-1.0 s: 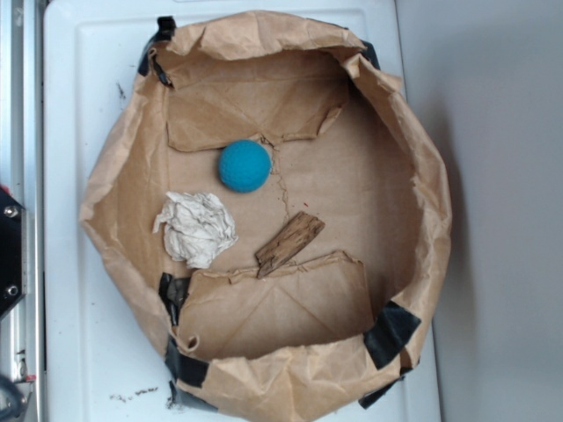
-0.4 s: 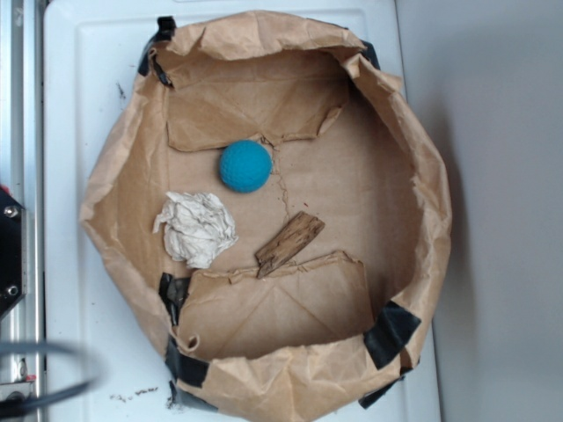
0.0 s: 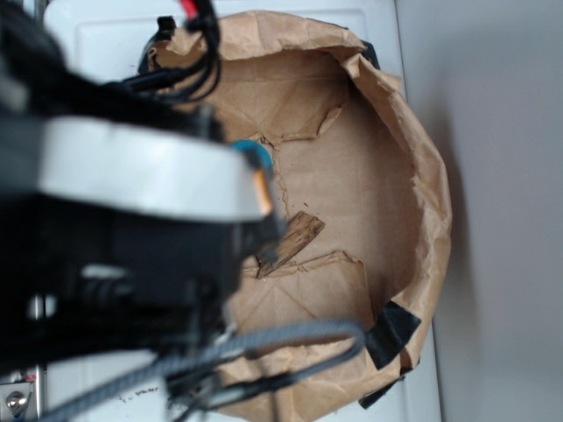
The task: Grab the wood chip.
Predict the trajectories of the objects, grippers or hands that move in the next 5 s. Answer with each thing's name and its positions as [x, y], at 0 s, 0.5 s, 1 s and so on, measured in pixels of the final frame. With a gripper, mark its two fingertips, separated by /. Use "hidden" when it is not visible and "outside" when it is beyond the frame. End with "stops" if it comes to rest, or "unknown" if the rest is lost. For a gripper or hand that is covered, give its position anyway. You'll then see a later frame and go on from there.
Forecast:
black robot gripper: [169, 186]/[169, 283] [203, 164]/[208, 261] [293, 162]/[304, 253] [280, 168]/[300, 255] [271, 182]/[297, 264] [279, 208]/[291, 282] [281, 211]/[293, 278] [282, 204]/[294, 268] [270, 210]/[280, 268] [265, 220]/[272, 250] [277, 219]/[284, 249]

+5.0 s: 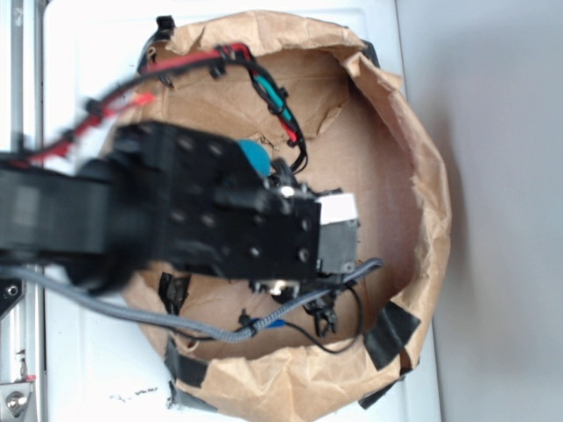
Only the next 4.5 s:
brown wood chip: hidden hidden hidden [291, 237] [291, 237] [291, 237] [290, 240] [287, 248] stops
black robot gripper: [277, 219]/[284, 249] [280, 209]/[288, 240] [283, 200]/[292, 231] [304, 176]/[316, 250] [298, 179]/[309, 259] [290, 192]/[299, 265] [286, 209]/[293, 264] [284, 231]/[290, 265] [286, 235]/[291, 266] [286, 236]/[291, 268]

